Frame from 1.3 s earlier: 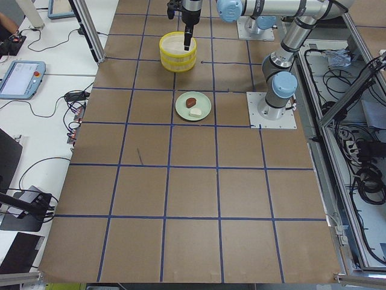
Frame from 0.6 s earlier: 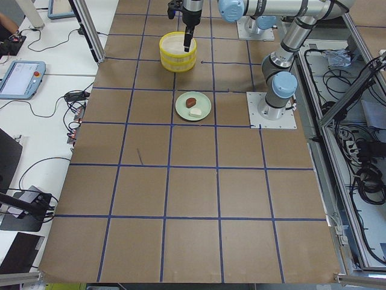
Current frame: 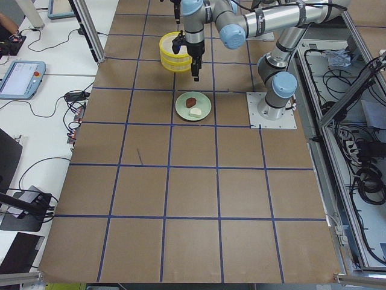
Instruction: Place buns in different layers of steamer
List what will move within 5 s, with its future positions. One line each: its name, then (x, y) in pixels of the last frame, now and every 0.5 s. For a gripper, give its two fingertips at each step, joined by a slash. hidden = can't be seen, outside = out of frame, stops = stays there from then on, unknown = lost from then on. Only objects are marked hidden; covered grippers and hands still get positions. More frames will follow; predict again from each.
yellow steamer layer: (178, 47) (177, 44) (176, 41) (175, 38) hidden hidden hidden hidden hidden hidden hidden
white bun: (195, 112) (195, 112) (195, 112) (195, 112) (193, 110) (187, 95) (178, 64) (173, 55) (169, 53) (166, 53) hidden
robot's left gripper: (197, 82)/(200, 70) (199, 106)/(200, 93) (197, 115)/(198, 102) (197, 118)/(198, 106) (199, 115)/(200, 111) (185, 95)/(185, 94) (176, 60)/(177, 59) (176, 52)/(176, 51) (177, 53)/(176, 47) (174, 74)/(175, 64) (187, 104)/(187, 93)
robot's right gripper: (179, 25)/(179, 16) (178, 39)/(179, 30) (178, 38)/(179, 35) (177, 23)/(177, 22) outside outside outside outside outside outside (176, 6)/(176, 5)

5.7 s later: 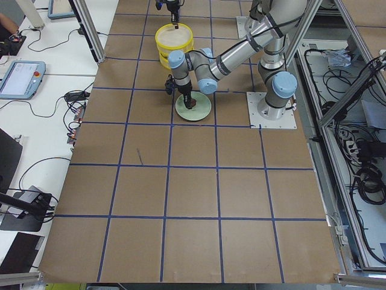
brown bun: (191, 102) (185, 84) (179, 67) (174, 50) (173, 42) (174, 40) (175, 37) (176, 40) (175, 42) (174, 45) (172, 47)
robot's left gripper: (191, 109)/(190, 99) (183, 103)/(183, 100) (175, 73)/(175, 71) (174, 53)/(174, 51) (173, 44)/(173, 42) (173, 40)/(173, 39) (175, 39)/(174, 38) (176, 41)/(175, 38) (177, 45)/(174, 32) (175, 44)/(173, 32) (175, 48)/(174, 35)
robot's right gripper: (177, 29)/(178, 28) (177, 33)/(177, 32) (178, 35)/(178, 34) (179, 36)/(179, 35) (179, 36)/(180, 35) (180, 36)/(180, 36) (178, 38)/(180, 30) (173, 14)/(175, 6) outside outside outside

